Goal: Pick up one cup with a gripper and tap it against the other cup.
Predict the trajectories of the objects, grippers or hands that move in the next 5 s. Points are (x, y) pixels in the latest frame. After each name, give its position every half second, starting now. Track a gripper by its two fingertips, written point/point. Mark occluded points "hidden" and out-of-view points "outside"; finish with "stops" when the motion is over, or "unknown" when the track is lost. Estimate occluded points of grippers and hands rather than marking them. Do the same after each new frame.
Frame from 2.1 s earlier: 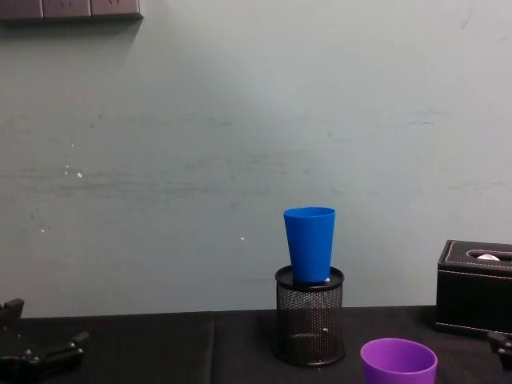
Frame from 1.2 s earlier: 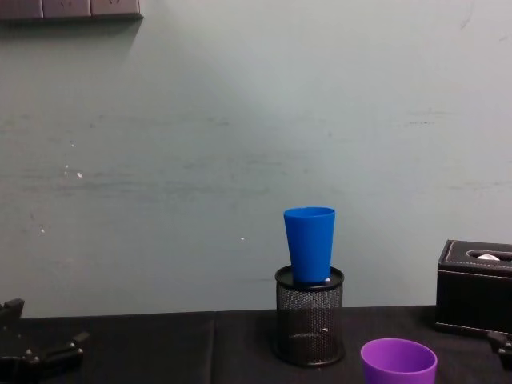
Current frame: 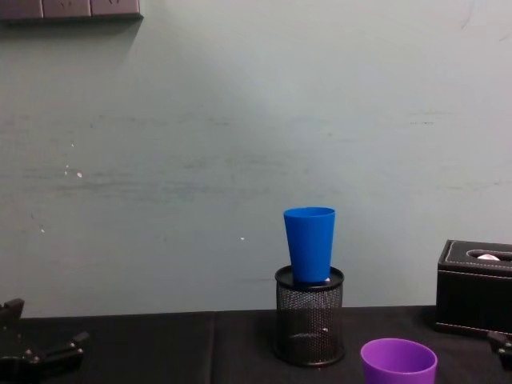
robot's right gripper: (494, 342)/outside (494, 342)/outside (496, 344)/outside (477, 356)/outside outside/(506, 350) outside/(483, 365) outside/(458, 372) outside/(438, 363) outside/(425, 359) (364, 379)/(414, 347) outside/(405, 352)

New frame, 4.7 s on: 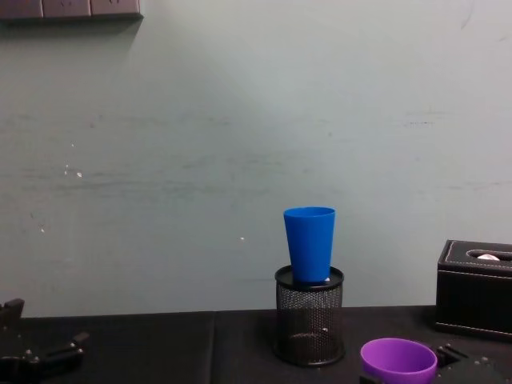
purple plastic cup: (396, 382) (396, 382) (397, 382) (397, 382) (397, 382) (395, 378) (395, 354) (399, 319) (402, 298) (405, 285) (404, 285)
robot's right gripper: (362, 382)/(411, 351) outside/(405, 352) (361, 380)/(401, 354) (363, 379)/(399, 355) (363, 379)/(399, 355) (363, 379)/(399, 355) (360, 341)/(396, 319) (364, 304)/(401, 284) (366, 280)/(403, 262) (368, 266)/(406, 248) (367, 267)/(405, 250)

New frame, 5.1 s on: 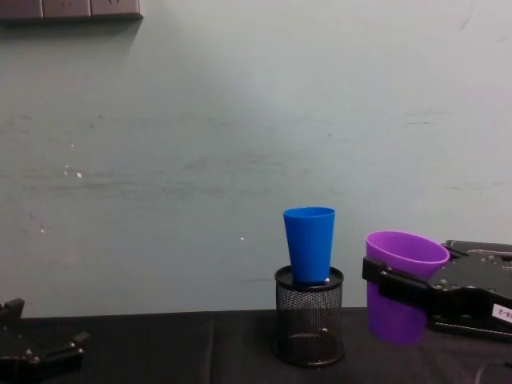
purple plastic cup: (403, 286) (389, 266) (381, 251) (374, 247) (366, 245) (359, 241) (352, 236) (346, 233) (341, 234) (339, 232) (348, 230)
robot's right gripper: (366, 267)/(404, 249) (353, 249)/(391, 236) (351, 233)/(389, 222) (343, 230)/(379, 219) (338, 229)/(373, 219) (331, 223)/(365, 213) (322, 218)/(355, 207) (320, 215)/(353, 207) (314, 216)/(347, 208) (313, 216)/(345, 207) (320, 213)/(353, 204)

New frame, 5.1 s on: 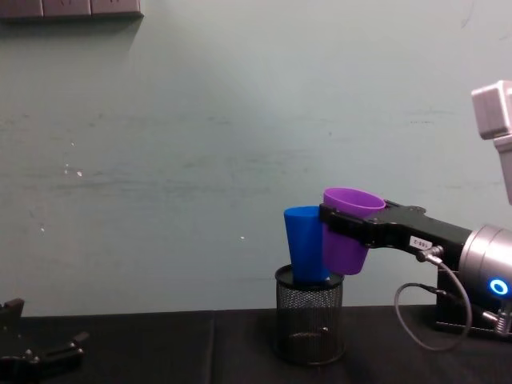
purple plastic cup: (350, 230) (357, 233) (365, 234) (372, 237) (379, 242) (385, 249) (388, 260) (389, 274) (391, 292) (389, 312) (387, 330)
robot's right gripper: (323, 212)/(356, 203) (328, 215)/(362, 206) (336, 216)/(370, 207) (343, 219)/(377, 210) (351, 223)/(385, 213) (354, 230)/(388, 220) (356, 242)/(391, 230) (354, 250)/(390, 237) (358, 269)/(394, 256) (354, 292)/(389, 278) (352, 314)/(388, 297)

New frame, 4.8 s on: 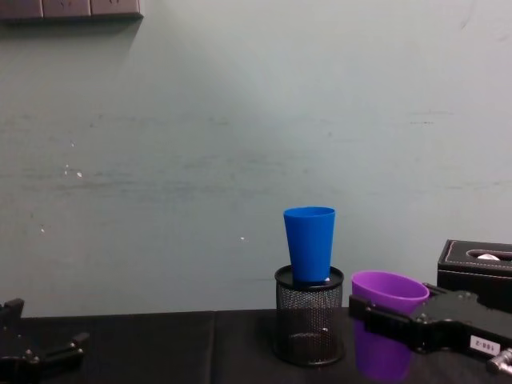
purple plastic cup: (386, 323) (389, 340) (390, 354) (390, 366) (390, 378) (390, 379) (390, 380) (389, 381) stops
robot's right gripper: (352, 305)/(388, 289) (353, 322)/(388, 303) (358, 341)/(394, 322) (357, 360)/(393, 340) (357, 368)/(393, 348) (356, 374)/(391, 353) (356, 373)/(391, 353) (356, 373)/(392, 352) (351, 377)/(399, 350) (351, 376)/(399, 348) (347, 360)/(396, 332)

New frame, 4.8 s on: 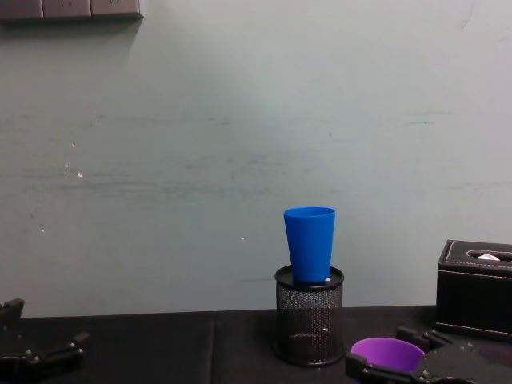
robot's right gripper: (347, 365)/(396, 337) (348, 357)/(397, 329) (352, 347)/(401, 320) (355, 333)/(405, 308) (365, 322)/(415, 299) (377, 315)/(428, 294) (398, 314)/(450, 295) (415, 312)/(469, 296) (426, 326)/(481, 310) (431, 340)/(485, 324) (429, 351)/(483, 334)

